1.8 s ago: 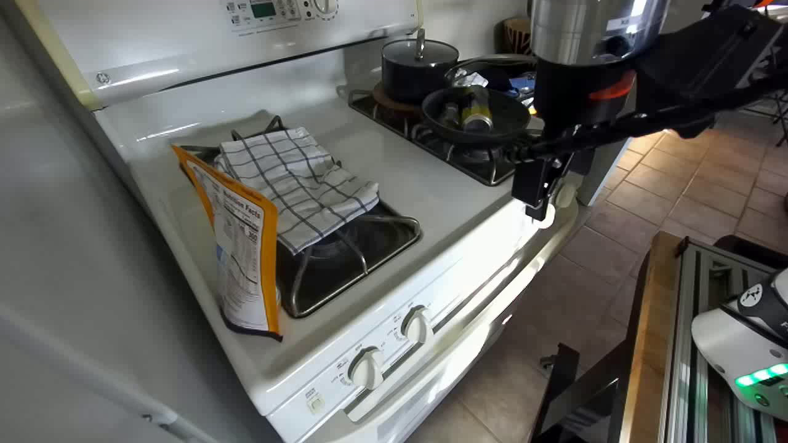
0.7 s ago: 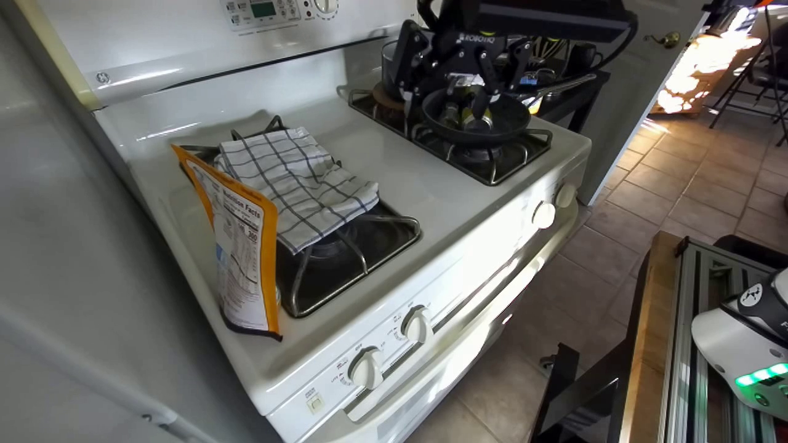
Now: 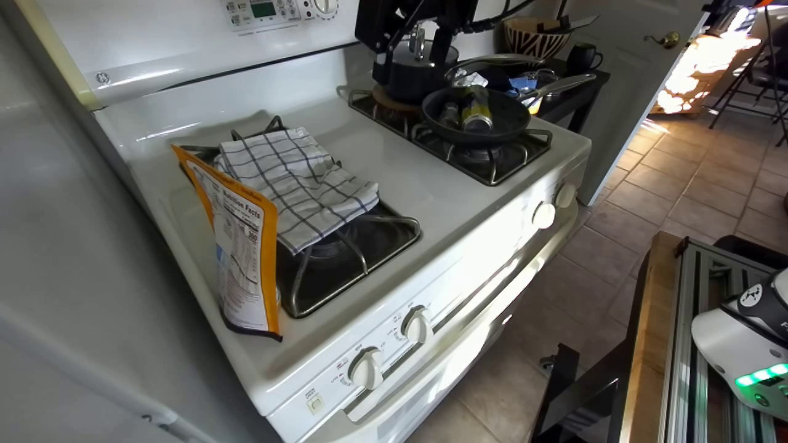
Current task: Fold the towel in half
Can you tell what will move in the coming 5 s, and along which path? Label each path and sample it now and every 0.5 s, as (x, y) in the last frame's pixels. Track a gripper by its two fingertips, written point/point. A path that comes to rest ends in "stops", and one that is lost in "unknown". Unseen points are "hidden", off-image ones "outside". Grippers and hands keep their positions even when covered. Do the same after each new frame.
gripper: (434, 63)/(383, 81) (442, 95)/(409, 127) (420, 87)/(401, 123) (393, 85)/(403, 125) (375, 106)/(388, 149) (318, 115)/(339, 161) (368, 159)/(410, 201) (348, 147)/(387, 193) (338, 188)/(356, 211) (332, 198)/(355, 226) (342, 206)/(360, 227)

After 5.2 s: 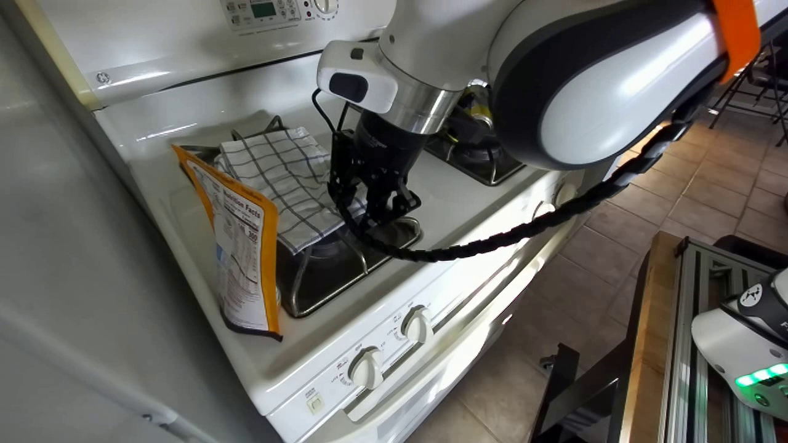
white checkered towel: (297, 187) (297, 187) (297, 187) (297, 186) (305, 189) (320, 189) (325, 186) (316, 179) (304, 174) (298, 183) (298, 188)
gripper: (344, 209)/(362, 229) (333, 208)/(353, 230) (333, 216)/(344, 227) (335, 217)/(335, 217) (343, 211)/(343, 211) (379, 170)/(379, 170) (354, 162)/(354, 162) (318, 134)/(318, 134) (284, 121)/(284, 121) (278, 149)/(278, 149) (273, 162)/(278, 172)

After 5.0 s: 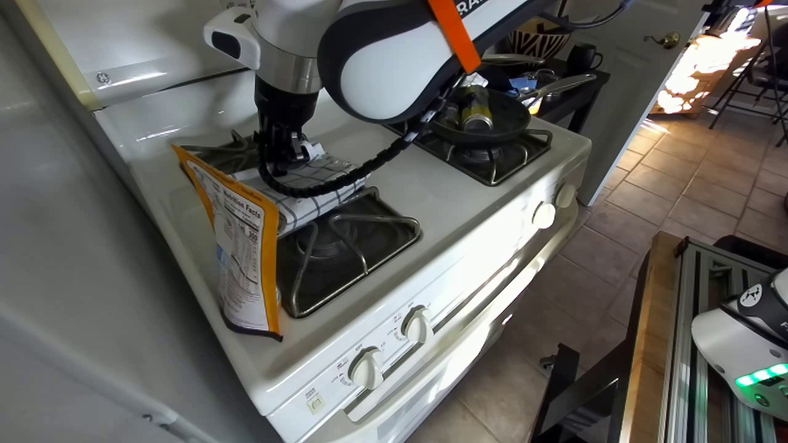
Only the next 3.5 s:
gripper: (273, 162)/(278, 172) (241, 101)/(259, 142) (306, 122)/(343, 164) (331, 142)/(357, 183) (326, 150)/(334, 191) (318, 164)/(321, 204) (304, 159)/(305, 200) unknown

